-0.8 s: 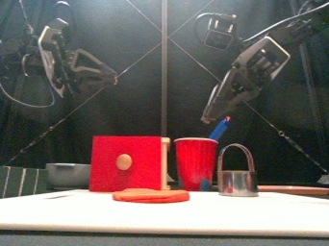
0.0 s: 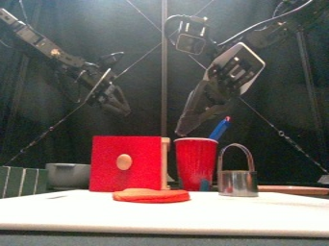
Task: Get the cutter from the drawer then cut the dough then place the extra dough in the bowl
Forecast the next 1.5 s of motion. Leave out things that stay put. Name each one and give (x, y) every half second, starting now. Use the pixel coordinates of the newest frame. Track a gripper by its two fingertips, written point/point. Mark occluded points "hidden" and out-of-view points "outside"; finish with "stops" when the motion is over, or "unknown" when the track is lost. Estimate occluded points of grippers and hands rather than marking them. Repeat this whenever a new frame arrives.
left gripper: (130, 112)/(126, 115) (139, 140)/(135, 142) (146, 152)/(142, 153) (145, 153)/(141, 155)
right gripper: (176, 132)/(182, 136) (142, 147)/(147, 150) (126, 159)/(130, 162) (124, 160)/(128, 163)

